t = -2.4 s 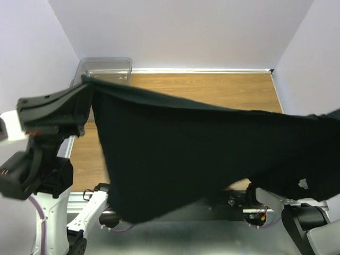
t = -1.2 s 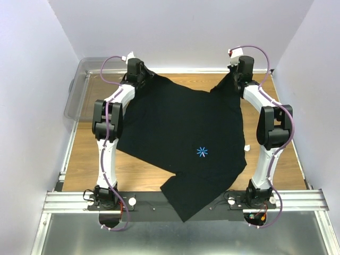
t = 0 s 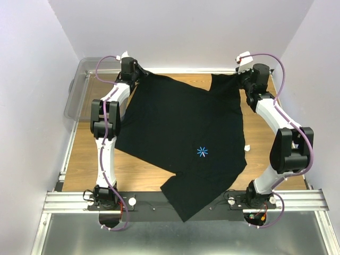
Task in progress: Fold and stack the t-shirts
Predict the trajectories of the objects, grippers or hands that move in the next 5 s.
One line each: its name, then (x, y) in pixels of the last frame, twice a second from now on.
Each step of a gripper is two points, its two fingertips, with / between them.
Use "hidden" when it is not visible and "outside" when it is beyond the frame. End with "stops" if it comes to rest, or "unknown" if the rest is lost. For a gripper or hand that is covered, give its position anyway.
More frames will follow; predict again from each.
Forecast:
black t-shirt: (188, 134) (187, 136) (185, 139) (183, 142) (183, 143) (186, 143) (190, 147) stops
robot's left gripper: (147, 72)/(147, 72) (148, 73)/(148, 73) (149, 76)/(149, 76) (151, 79)/(151, 79) (152, 79)/(152, 79) (153, 80)/(153, 80) (154, 84)/(154, 84) stops
robot's right gripper: (237, 76)/(237, 76) (232, 81)/(232, 81) (197, 113)/(197, 113) (212, 121)/(221, 109) (225, 128)/(230, 121) (242, 111)/(242, 111) (237, 149)/(241, 133) (219, 159)/(216, 147) (205, 157)/(204, 149) (206, 164)/(205, 155) (206, 157)/(206, 155)

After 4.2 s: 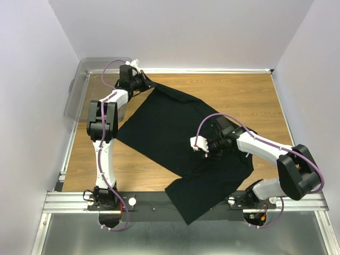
black t-shirt: (191, 147) (190, 147) (190, 146) (190, 146) (207, 100) (195, 102) (187, 108) (213, 91) (246, 64) (240, 114) (205, 133)
robot's left gripper: (155, 84)/(155, 84) (155, 84)/(155, 84) (155, 84)/(155, 84) (156, 82)/(156, 82) (155, 32)/(155, 32) (84, 16)/(84, 16) (138, 14)/(138, 14) (152, 54)/(152, 54) (151, 32)/(151, 32) (126, 41)/(126, 41) (166, 59)/(166, 59)
robot's right gripper: (207, 159)/(205, 151) (206, 163)/(205, 155) (206, 153)/(206, 153) (207, 117)/(207, 117) (278, 20)/(278, 20) outside (301, 9)/(301, 9) (284, 44)/(284, 44) outside outside (271, 59)/(271, 59)

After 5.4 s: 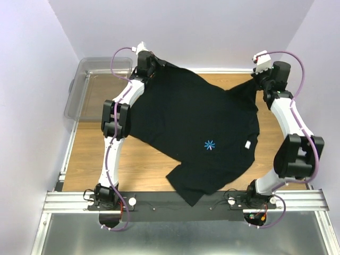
black t-shirt: (197, 124) (194, 120) (192, 120) (192, 122) (194, 125) (196, 128) (192, 129) (193, 114) stops
robot's left gripper: (163, 61)/(163, 61) (154, 56)/(154, 56) (148, 61)/(148, 61) (156, 59)/(156, 59) (130, 30)/(130, 30) (149, 39)/(149, 39) (159, 63)/(159, 63) (154, 61)/(154, 61) (152, 60)/(152, 60) (152, 64)/(152, 64) (150, 61)/(150, 61)
robot's right gripper: (256, 78)/(256, 78) (257, 66)/(257, 66) (239, 68)/(239, 68) (263, 41)/(263, 41) outside (323, 18)/(323, 18) (256, 80)/(256, 80) (253, 74)/(253, 74) (252, 68)/(252, 68) (247, 81)/(247, 81) (244, 89)/(244, 89)

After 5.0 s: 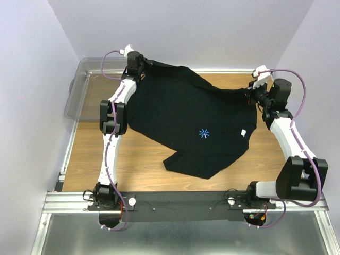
black t-shirt: (192, 116) (189, 120) (188, 121) stops
robot's left gripper: (150, 61)/(150, 61) (147, 62)/(147, 62) (146, 62)/(146, 62) (145, 62)/(145, 62) (145, 62)/(145, 62) (143, 68)/(144, 67) (136, 53)/(138, 50) (129, 52)/(132, 49) (123, 62)/(127, 60) (112, 84)/(120, 84) (111, 100)/(120, 101)
robot's right gripper: (244, 89)/(244, 89) (244, 96)/(244, 96) (241, 104)/(241, 104) (238, 107)/(238, 107) (237, 109)/(237, 109) (236, 111)/(236, 111) (236, 112)/(236, 112) (232, 116)/(232, 116) (228, 123)/(228, 123) (222, 138)/(228, 126) (218, 116)/(225, 115)

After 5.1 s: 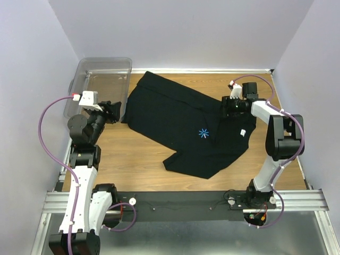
black t-shirt: (188, 124) (188, 124) (188, 124) (188, 124) (188, 124) (189, 124) (207, 115) (210, 114) (210, 114) (210, 114) (204, 110)
robot's left gripper: (111, 100)/(120, 101) (111, 100)/(120, 101) (111, 100)/(120, 101) (111, 100)/(120, 101) (110, 100)/(120, 101) (110, 100)/(120, 101) (112, 101)/(121, 101) (121, 109)/(128, 108) (140, 133)/(146, 130) (140, 128)/(147, 127) (140, 128)/(147, 127)
robot's right gripper: (217, 115)/(224, 115) (216, 117)/(220, 117) (207, 116)/(207, 116) (202, 120)/(208, 117) (246, 116)/(257, 119) (258, 117)/(258, 117) (266, 96)/(266, 96) (248, 96)/(262, 93) (231, 158)/(232, 142) (234, 163)/(234, 155) (229, 121)/(233, 111)

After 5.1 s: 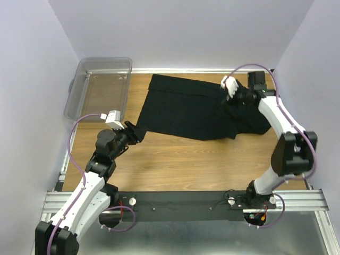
robot's left gripper: (141, 128)/(147, 127) (140, 127)/(147, 127) (140, 126)/(147, 126) (140, 126)/(147, 126) (140, 127)/(147, 127) (141, 126)/(148, 126) (142, 126)/(149, 126) (143, 126)/(150, 126) (148, 136)/(154, 134) (143, 137)/(150, 134) (141, 134)/(148, 129)
robot's right gripper: (225, 111)/(234, 98) (228, 119)/(241, 110) (229, 130)/(240, 121) (234, 134)/(238, 129) (205, 118)/(213, 106) (219, 117)/(230, 106) (218, 128)/(224, 122) (221, 127)/(223, 126) (224, 120)/(224, 120) (226, 116)/(226, 116) (232, 111)/(232, 111)

